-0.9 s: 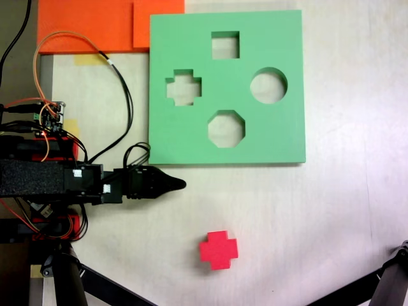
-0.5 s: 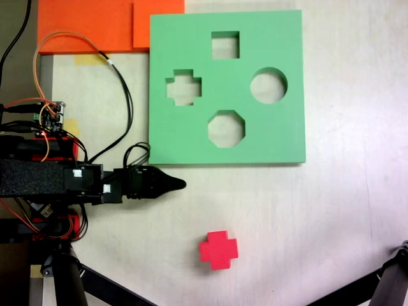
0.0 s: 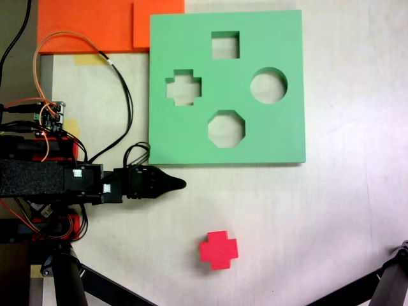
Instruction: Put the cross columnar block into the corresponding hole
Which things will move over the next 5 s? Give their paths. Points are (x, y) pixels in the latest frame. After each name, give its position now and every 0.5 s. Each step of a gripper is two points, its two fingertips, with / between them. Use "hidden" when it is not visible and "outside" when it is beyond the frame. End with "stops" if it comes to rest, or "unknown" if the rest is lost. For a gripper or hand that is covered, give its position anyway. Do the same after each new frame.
red cross-shaped block: (219, 251) (219, 251) (219, 251) (219, 251) (219, 251) (219, 251) (220, 250) (225, 225) (209, 146) (186, 95) (178, 89)
black robot gripper: (185, 184)/(186, 185) (163, 201)/(157, 238) (175, 197)/(166, 250) (188, 193)/(174, 262) (210, 209)/(201, 276) (221, 224)/(215, 288) (222, 229)/(218, 275) (223, 201)/(218, 245) (204, 119)/(198, 167) (181, 67)/(176, 115) (175, 61)/(170, 108)

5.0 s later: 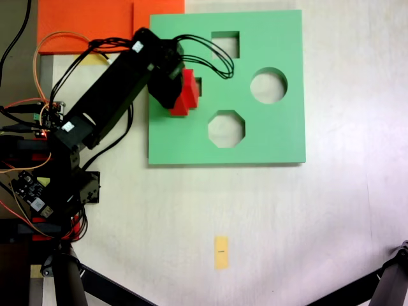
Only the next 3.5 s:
red cross-shaped block: (178, 89) (178, 82) (180, 78) (182, 80) stops
black robot gripper: (175, 61)/(170, 108) (173, 53)/(168, 100) (178, 50)/(171, 97) (180, 53)/(174, 98) (174, 39)/(175, 106) (186, 104)/(194, 156) (192, 165)/(198, 188) (185, 188)/(186, 189)

